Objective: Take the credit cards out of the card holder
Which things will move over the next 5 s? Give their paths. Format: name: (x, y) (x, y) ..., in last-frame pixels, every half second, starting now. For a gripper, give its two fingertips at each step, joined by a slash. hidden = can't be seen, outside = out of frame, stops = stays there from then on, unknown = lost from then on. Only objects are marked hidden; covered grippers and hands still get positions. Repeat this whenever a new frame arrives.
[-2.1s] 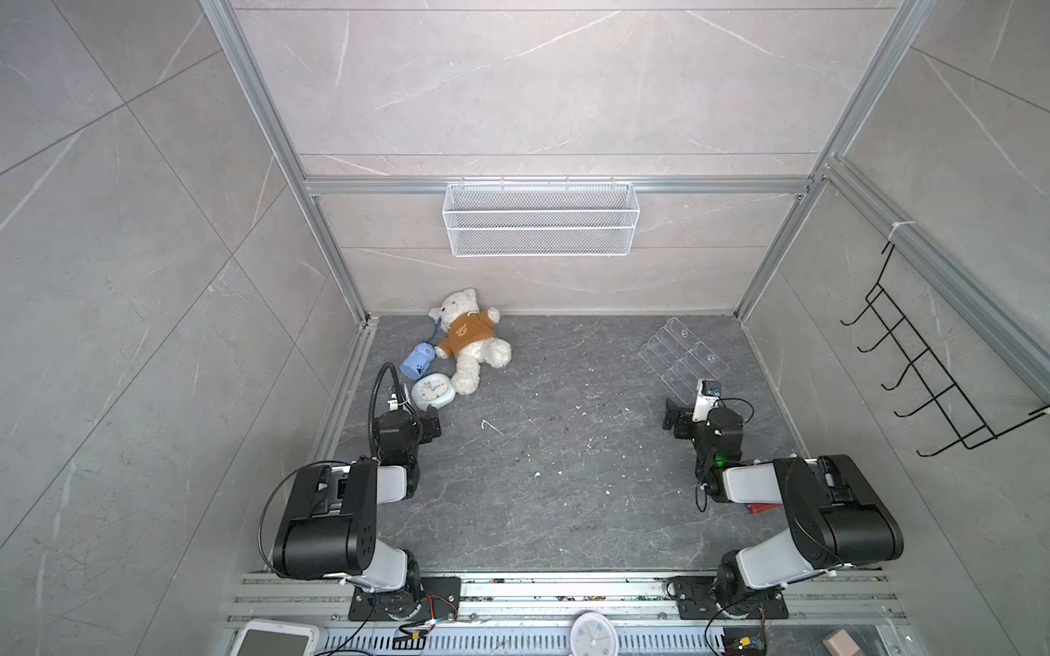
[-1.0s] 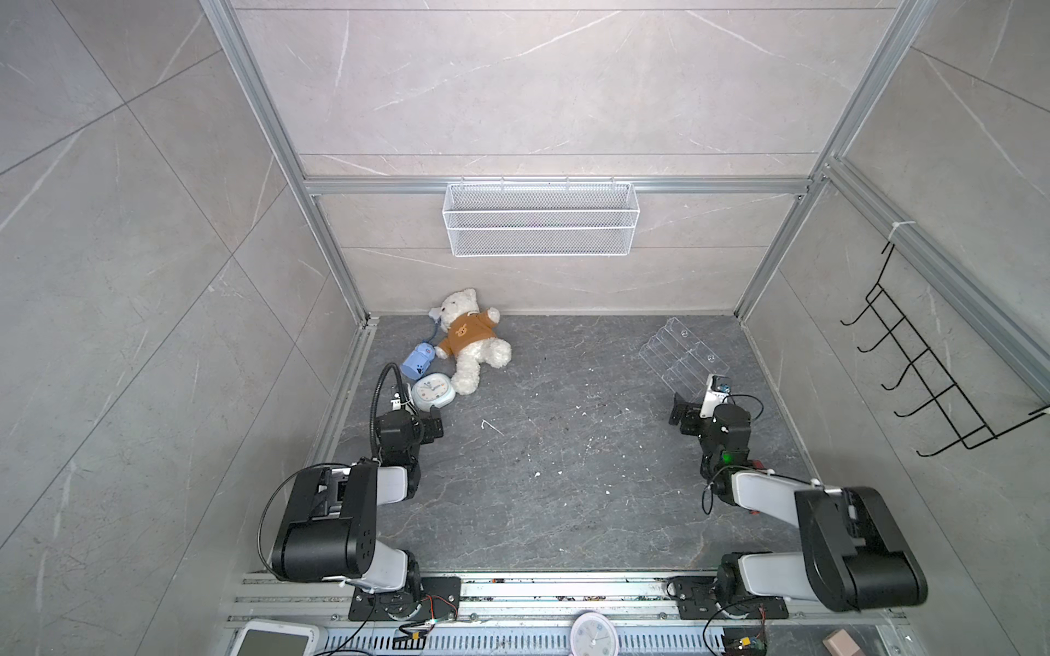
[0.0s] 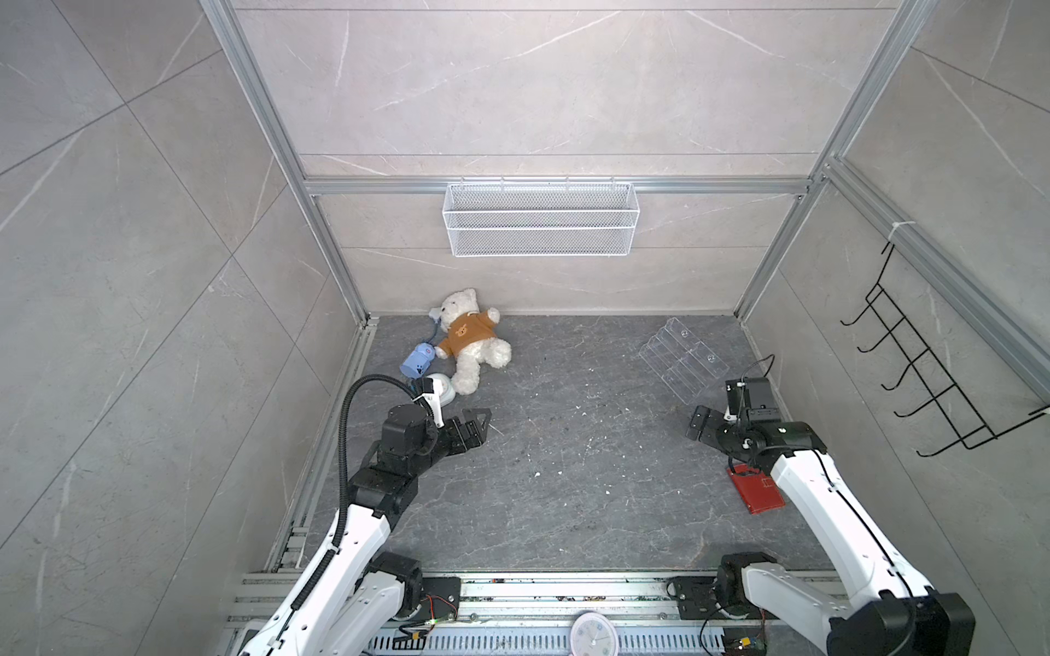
red card holder: (756, 487) (756, 487) (756, 487) (756, 487) (755, 486) (753, 484) (753, 484) (744, 483) (709, 476) (693, 476) (691, 474)
right gripper: (691, 433)/(697, 410) (692, 448)/(704, 426) (706, 451)/(727, 443) (713, 451)/(751, 470) (716, 449)/(759, 477) (717, 444)/(758, 472) (724, 440)/(774, 489) (738, 451)/(779, 509) (711, 443)/(750, 498) (690, 444)/(733, 502) (683, 471)/(711, 517)

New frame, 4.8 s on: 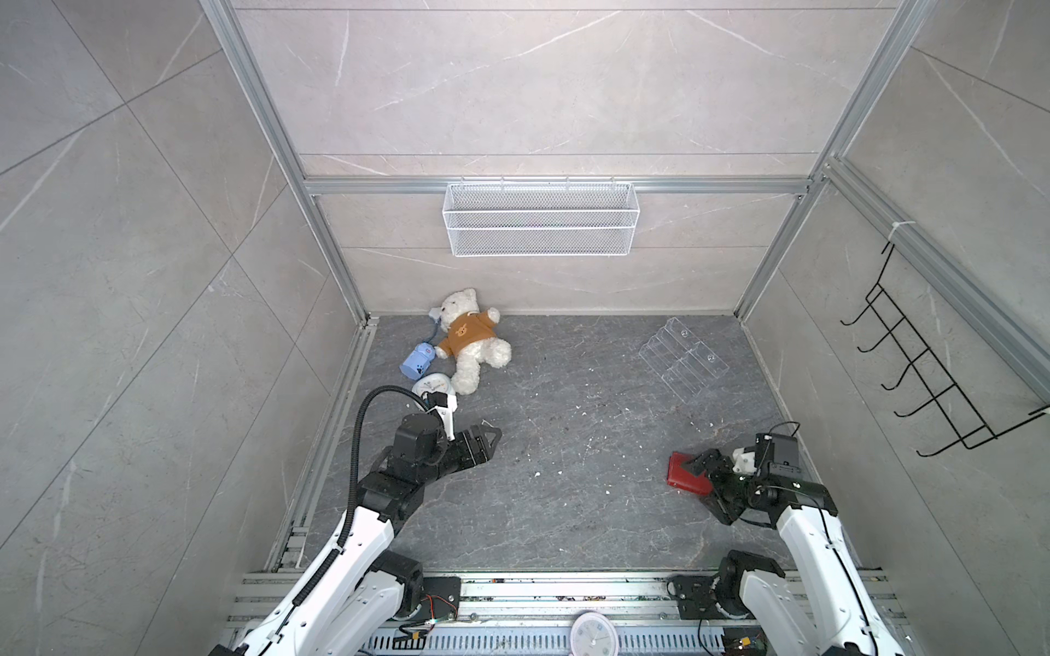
red card holder: (691, 474) (691, 474) (691, 455) (689, 442) (685, 439) (654, 431) (622, 420) (596, 410) (586, 412) stops
left gripper: (494, 425)/(500, 435) (494, 425)/(500, 435) (494, 426)/(500, 436) (494, 426)/(500, 436) (506, 426)/(513, 434) (550, 419)/(556, 427) (574, 411)/(578, 420) (587, 405)/(591, 413) (586, 400)/(587, 408) stops
right gripper: (686, 467)/(722, 520) (679, 476)/(696, 513) (688, 459)/(698, 483) (694, 448)/(698, 463) (692, 447)/(696, 457) (662, 441)/(665, 449) (631, 430)/(634, 437) (605, 420)/(609, 426) (597, 420)/(600, 426) stops

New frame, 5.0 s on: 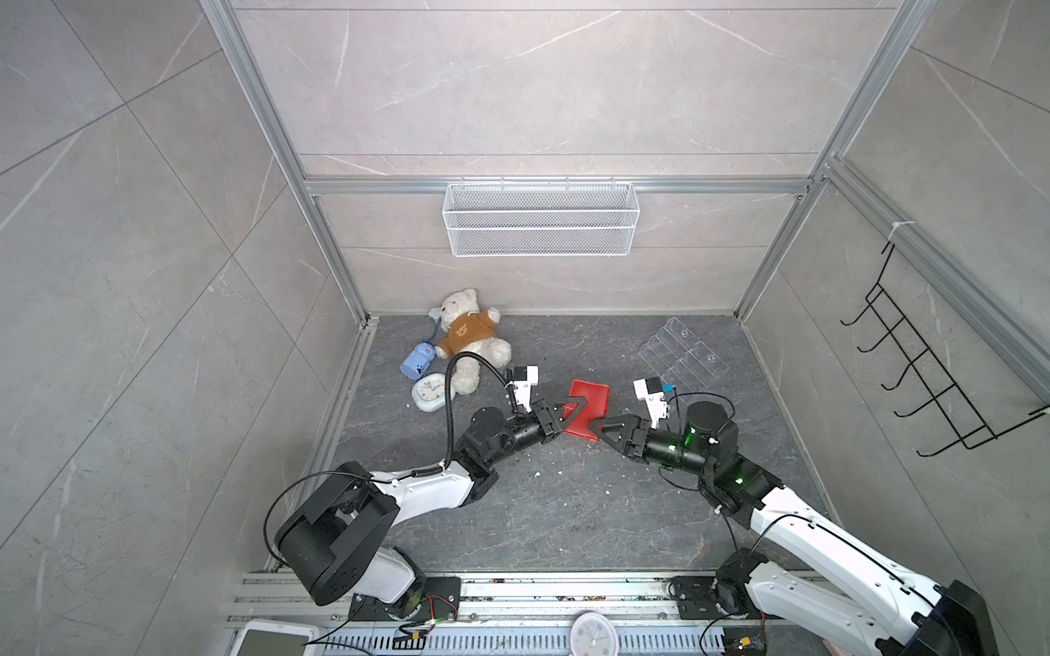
red card holder: (586, 410) (586, 405) (612, 404) (606, 411) (586, 421) (587, 421) (578, 422) (564, 442) (561, 468) (565, 486) (566, 490)
left gripper: (582, 397)/(584, 405) (582, 394)/(584, 402) (574, 387)/(573, 400) (577, 384)/(572, 399) (585, 392)/(577, 408) (583, 402)/(576, 415) (571, 413)/(566, 422) (558, 435)/(555, 442) (558, 457)/(554, 463) (561, 471)/(556, 477) (561, 474)/(555, 479)
right gripper: (591, 421)/(599, 433) (589, 418)/(596, 428) (618, 420)/(624, 427) (611, 424)/(619, 424) (589, 429)/(601, 421) (591, 434)/(607, 424) (591, 442)/(617, 419) (592, 444)/(618, 449) (580, 459)/(600, 482) (571, 476)/(585, 496) (568, 482)/(582, 501)

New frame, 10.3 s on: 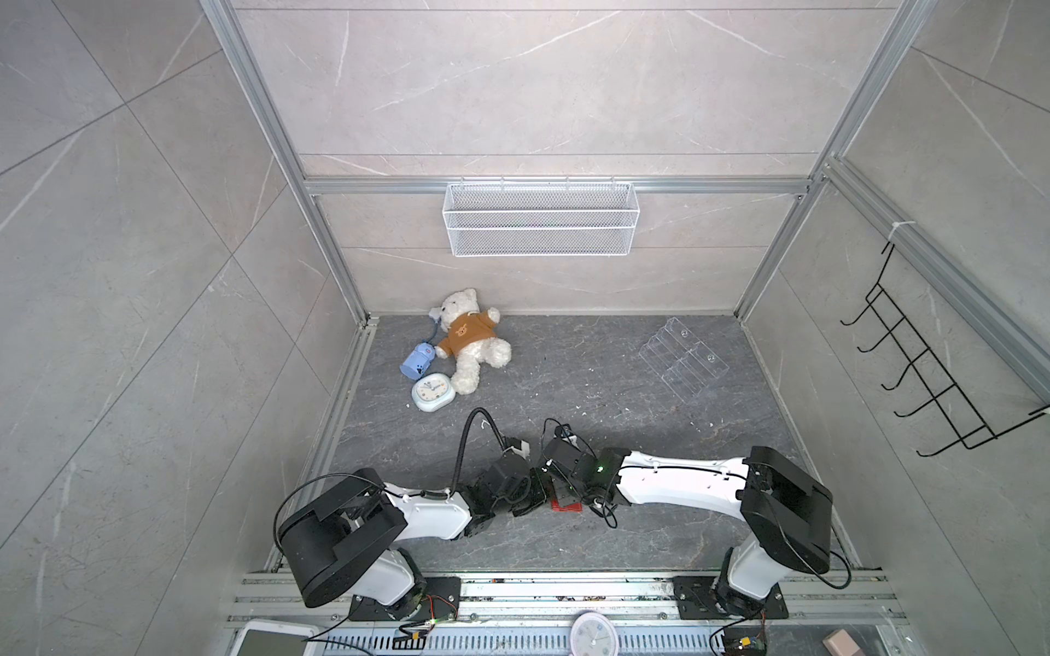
left gripper: (556, 485)/(551, 494) (557, 486)/(552, 495) (558, 487)/(553, 495) (557, 488)/(552, 496) (561, 489)/(556, 498) (573, 490)/(568, 500) (585, 492)/(580, 501) (586, 491)/(581, 501) (584, 488)/(579, 499) (582, 484)/(577, 495) (580, 479)/(575, 491)
right gripper: (553, 477)/(566, 495) (559, 481)/(569, 498) (571, 484)/(578, 500) (587, 487)/(592, 499) (591, 489)/(596, 498) stops

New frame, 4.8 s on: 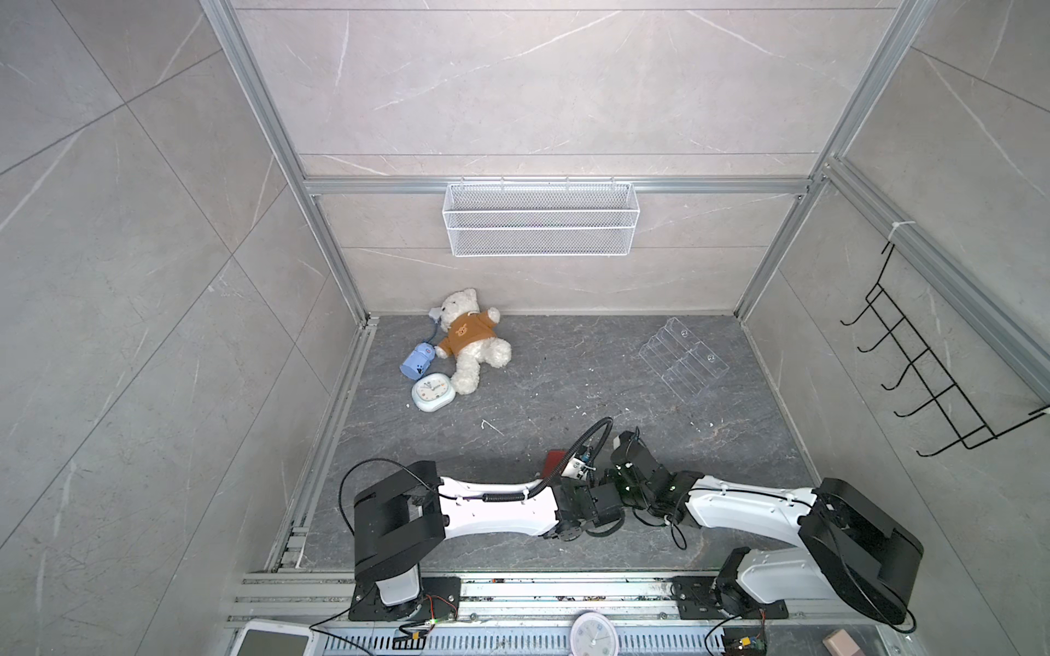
left gripper: (581, 481)/(576, 492) (579, 477)/(574, 489) (576, 474)/(571, 485) (574, 469)/(569, 481) (571, 465)/(566, 476) (567, 461)/(562, 473) (553, 461)/(548, 472) (540, 465)/(538, 476) (531, 473)/(529, 484) stops
right gripper: (596, 489)/(600, 497) (596, 489)/(600, 497) (596, 489)/(600, 497) (596, 489)/(600, 497) (596, 489)/(600, 497) (596, 489)/(600, 497) (599, 486)/(604, 495) (596, 481)/(601, 490) (584, 475)/(589, 483) (565, 470)/(570, 476) (560, 470)/(565, 477)

